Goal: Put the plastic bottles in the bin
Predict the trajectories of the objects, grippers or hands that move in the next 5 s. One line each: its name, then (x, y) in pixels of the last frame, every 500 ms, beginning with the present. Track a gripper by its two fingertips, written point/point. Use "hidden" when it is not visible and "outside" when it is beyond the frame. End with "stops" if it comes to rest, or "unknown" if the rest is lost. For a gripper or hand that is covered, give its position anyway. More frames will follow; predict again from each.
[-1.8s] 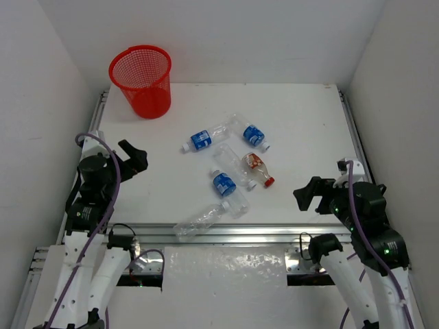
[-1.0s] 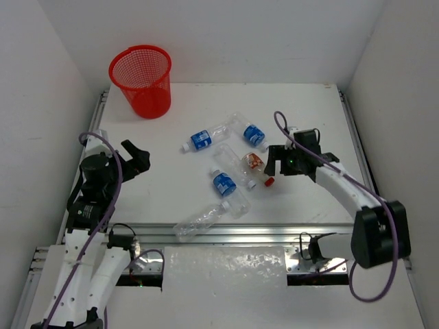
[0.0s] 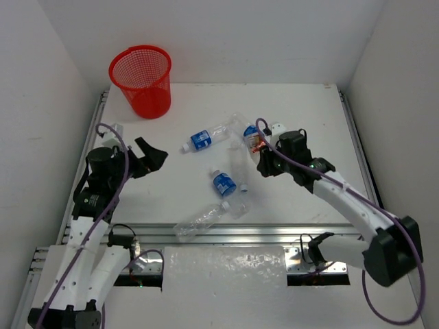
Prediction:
small bottle with red cap: (259, 151) (230, 158) (229, 156) (164, 98) (139, 73) (144, 87) (146, 98) stops
clear unlabelled bottle: (239, 165) (236, 166) (235, 166) (235, 166) (235, 166) (235, 166) (235, 165) (239, 159) (233, 145) (235, 151) (156, 75)
robot's left gripper: (147, 160)/(166, 153) (213, 153)/(224, 155) (221, 148)/(224, 148) (145, 81)/(150, 75) (113, 59)/(125, 37) (100, 64)/(116, 41) (135, 150)/(153, 142) (154, 160)/(169, 154) (215, 152)/(227, 153) (235, 136)/(241, 138) (126, 50)/(133, 40)
robot's right gripper: (259, 167)/(266, 164) (229, 176)/(235, 172) (223, 175)/(230, 170) (252, 170)/(277, 162) (259, 190)/(282, 182) (245, 190)/(266, 181) (235, 174)/(251, 165) (240, 171)/(251, 165) (235, 162)/(245, 155) (232, 171)/(248, 157) (268, 181)/(291, 173)

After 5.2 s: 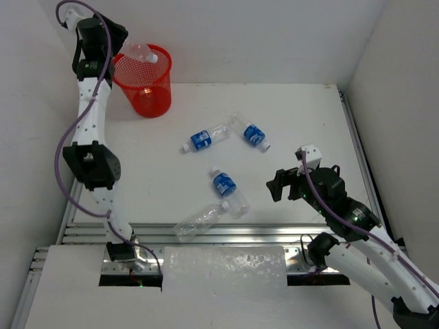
clear unlabelled bottle: (131, 51) (149, 80) (147, 88) stops
blue-labelled bottle: (229, 193) (229, 193) (229, 192) (240, 186) (231, 173) (226, 167) (178, 112) (138, 61) (147, 83) stops
robot's left gripper: (114, 40)/(123, 26) (100, 39)/(114, 18) (117, 118)/(136, 114) (157, 160)/(172, 156) (201, 166)/(212, 169) (223, 166)/(229, 172) (190, 110)/(196, 108) (116, 47)/(131, 33) (80, 37)/(104, 16) (98, 140)/(120, 126) (115, 161)/(137, 148)
robot's right gripper: (267, 182)/(291, 175) (247, 196)/(266, 188) (228, 195)/(243, 186) (241, 196)/(253, 190) (237, 183)/(246, 176) (229, 188)/(234, 178) (238, 183)/(254, 169) (245, 195)/(263, 183) (227, 191)/(248, 186) (204, 195)/(228, 202) (202, 211)/(217, 219)

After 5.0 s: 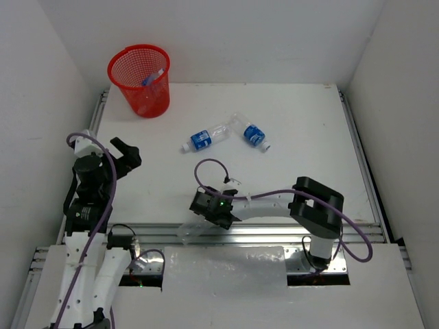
clear unlabelled bottle: (204, 222) (226, 202) (231, 209) (227, 189) (154, 90) (135, 78) stops
blue-labelled bottle: (249, 132) (249, 132) (249, 132) (249, 132) (249, 132) (249, 132) (249, 132) (250, 132) (259, 136) (240, 160) (233, 171)
robot's left gripper: (115, 160)/(137, 148) (169, 167)/(182, 165) (229, 183)/(235, 193) (239, 176)/(243, 181) (141, 82)/(150, 74) (97, 55)/(113, 41) (85, 42)/(106, 22) (135, 143)/(155, 132) (141, 154)/(161, 146) (203, 152)/(215, 154) (238, 157)/(241, 159)
robot's right gripper: (201, 211)/(218, 220) (217, 194)/(226, 192) (222, 205)/(226, 193) (224, 211)/(231, 186) (254, 191)/(276, 181) (250, 199)/(271, 189) (244, 184)/(266, 179) (244, 127)/(265, 120) (253, 138)/(261, 134) (235, 168)/(240, 162) (230, 189)/(232, 179)

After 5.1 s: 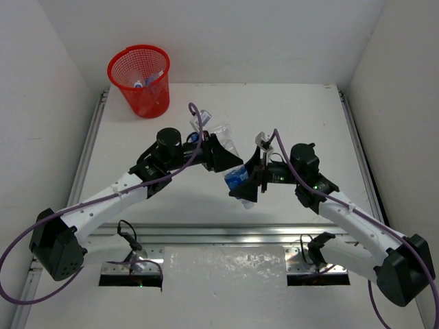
blue-labelled bottle: (233, 171) (153, 91) (131, 65) (146, 64) (150, 65) stops
blue-labelled bottle: (206, 138) (206, 138) (206, 138) (206, 138) (206, 138) (205, 137) (206, 138) (219, 171) (223, 182) (184, 123) (104, 60)
robot's left gripper: (237, 156)/(242, 159) (104, 76)/(111, 65) (102, 55)/(113, 35) (73, 18)/outside (108, 129)/(124, 113) (119, 152)/(138, 140) (126, 150)/(145, 140) (174, 160)/(188, 156) (219, 168)/(225, 168) (155, 94)/(161, 88) (88, 58)/(92, 48)
robot's right gripper: (230, 191)/(233, 175) (256, 187)/(277, 184) (252, 197)/(270, 193) (243, 198)/(261, 196) (217, 133)/(236, 144) (202, 129)/(220, 141) (203, 131)/(214, 137) (215, 175)/(225, 171) (219, 187)/(223, 176) (245, 177)/(265, 170) (254, 196)/(271, 192)

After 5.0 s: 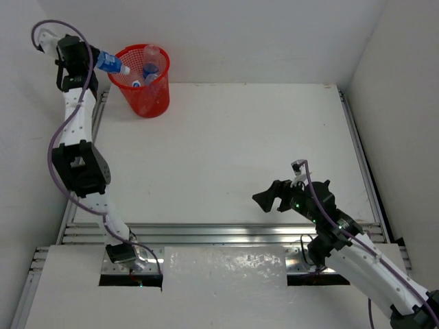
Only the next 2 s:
blue-labelled bottle: (101, 60) (130, 63) (137, 63) stops
robot's left gripper: (85, 55)/(89, 46) (98, 38)/(111, 19) (108, 69)/(124, 49) (132, 153)/(156, 145) (113, 163)/(137, 153)
robot's right gripper: (254, 195)/(271, 191) (253, 199)/(270, 194) (259, 190)/(280, 186) (283, 185)/(308, 183) (285, 189)/(310, 186)

